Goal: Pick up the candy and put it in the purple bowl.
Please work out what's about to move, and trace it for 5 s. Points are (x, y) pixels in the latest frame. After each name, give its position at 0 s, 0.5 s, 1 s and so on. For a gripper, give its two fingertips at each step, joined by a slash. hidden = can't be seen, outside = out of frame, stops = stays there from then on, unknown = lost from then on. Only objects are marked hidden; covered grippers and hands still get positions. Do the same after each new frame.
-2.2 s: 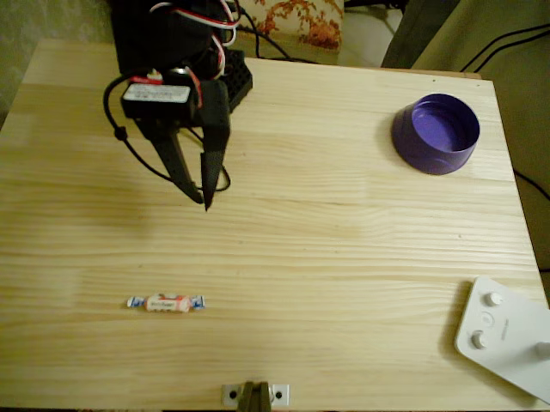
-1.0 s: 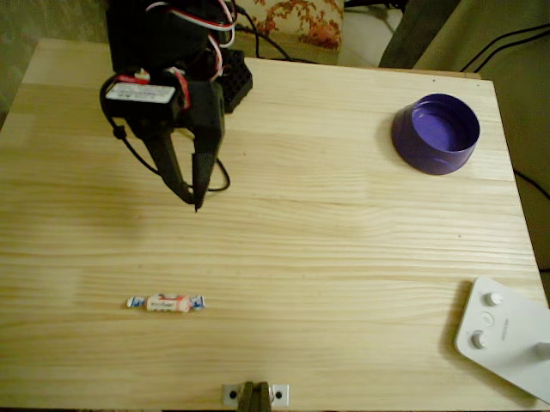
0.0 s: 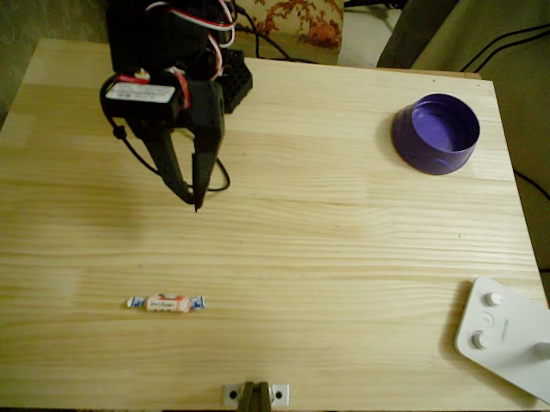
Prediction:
gripper: (195, 209)/(195, 209) (168, 197)/(168, 197) (124, 203)/(124, 203) (132, 254)/(132, 254) (158, 292)/(158, 292) (168, 283)/(165, 289) (174, 274)/(154, 311) (178, 281)/(159, 317) (178, 287)/(159, 322) (181, 289)/(161, 322) (181, 290)/(169, 310)

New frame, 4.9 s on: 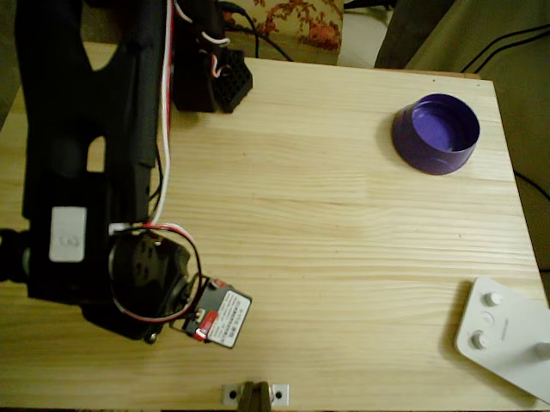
wrapped candy: hidden hidden hidden hidden (237, 204) (349, 82) (434, 43) (456, 73) (458, 95) (462, 101) (454, 122)
gripper: (181, 290)/(167, 313) (180, 295)/(173, 306) (179, 292)/(172, 301) (170, 282)/(160, 292) (229, 215)/(216, 224) (359, 85)/(354, 92) (435, 47)/(437, 54) (451, 71)/(455, 78) (468, 98)/(471, 106) (464, 103)/(466, 109) (466, 102)/(471, 115)

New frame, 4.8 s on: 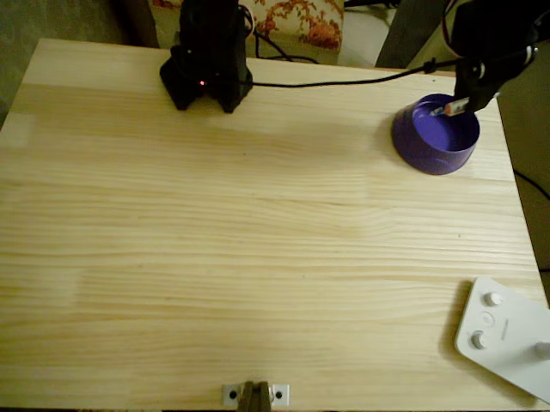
wrapped candy: (464, 105) (444, 140) stops
gripper: (465, 103)/(468, 110) (464, 99)/(470, 115) (475, 94)/(475, 94) (421, 106)/(421, 106) (300, 148)/(300, 148) (174, 184)/(174, 184) (178, 184)/(178, 184) (186, 196)/(186, 196) stops

